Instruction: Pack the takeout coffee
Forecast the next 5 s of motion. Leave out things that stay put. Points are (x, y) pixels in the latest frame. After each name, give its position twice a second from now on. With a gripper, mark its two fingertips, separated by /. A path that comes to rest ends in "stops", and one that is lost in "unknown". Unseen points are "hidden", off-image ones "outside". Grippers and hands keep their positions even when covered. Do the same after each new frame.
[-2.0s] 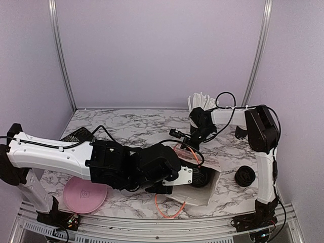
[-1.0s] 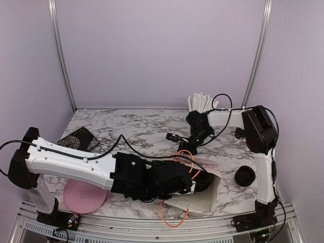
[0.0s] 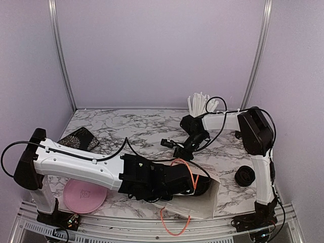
white paper bag with orange handles: (185, 190) (183, 191) (184, 177) (185, 176) (184, 178) (185, 177) (183, 176) (179, 173) (177, 169) stops
black lidded coffee cup: (157, 192) (157, 192) (164, 179) (164, 181) (165, 184) hidden hidden hidden hidden hidden hidden
robot's left gripper: (171, 167)/(168, 186) (168, 174)/(165, 193) (170, 170)/(170, 189) (169, 175)/(172, 194) (165, 180)/(170, 198) (169, 179)/(174, 197) (168, 171)/(175, 196) (168, 155)/(176, 180) (165, 136)/(176, 161) (161, 121)/(174, 146) (138, 81)/(158, 105)
robot's right gripper: (172, 168)/(172, 165) (170, 162)/(169, 157) (186, 142)/(185, 137) (194, 141)/(193, 135) (198, 138)/(198, 133) (199, 142)/(199, 137) (199, 141)/(199, 136) (200, 136)/(200, 131) (204, 130)/(204, 126) (206, 120)/(207, 115) (206, 104)/(208, 100)

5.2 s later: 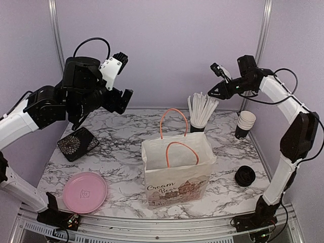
white wrapped straw: (196, 112) (196, 112) (196, 112) (196, 112) (199, 104) (202, 94) (206, 87) (206, 92) (187, 109) (169, 143) (176, 159)
robot's left gripper: (107, 78)/(131, 92) (86, 96)/(105, 99) (86, 93)/(107, 96) (88, 94)/(108, 97) (90, 95)/(110, 99) (90, 96)/(110, 101) (93, 98)/(112, 104) stops
robot's right gripper: (209, 95)/(212, 92) (210, 97)/(213, 96) (200, 97)/(203, 95) (196, 99)/(199, 97) (199, 96)/(199, 96) (214, 72)/(214, 72) (218, 65)/(218, 65) (238, 57)/(238, 57) (208, 77)/(208, 77) (182, 110)/(181, 108) (192, 86)/(193, 82)

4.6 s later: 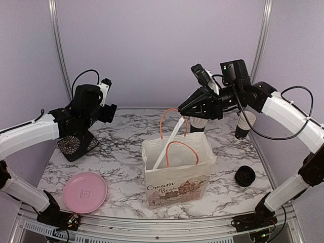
white wrapped straw: (167, 147) (177, 161) stops
white wrapped straw: (195, 113) (195, 113) (195, 113) (195, 113) (195, 113) (195, 113) (195, 113) (199, 105) (202, 96) (195, 93) (183, 92)
robot's left gripper: (94, 100)/(113, 107) (94, 99)/(113, 107) (96, 101)/(114, 109) (99, 103)/(117, 111) (100, 103)/(118, 113) (101, 105)/(119, 114) (102, 105)/(120, 115) stops
robot's right gripper: (182, 112)/(180, 109) (195, 84)/(196, 80) (201, 101)/(205, 99) (199, 99)/(202, 97) (198, 100)/(199, 99) (195, 99)/(198, 98) (195, 99)/(195, 99) (201, 86)/(201, 86) (204, 81)/(204, 81) (212, 59)/(212, 59) (206, 61)/(206, 61)

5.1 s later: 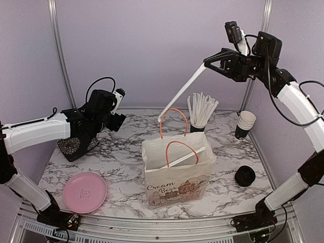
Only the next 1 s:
white wrapped straw: (182, 92) (179, 114) (173, 146)
robot's right gripper: (204, 63)/(204, 63) (197, 78)/(197, 78) (188, 121)/(188, 121)

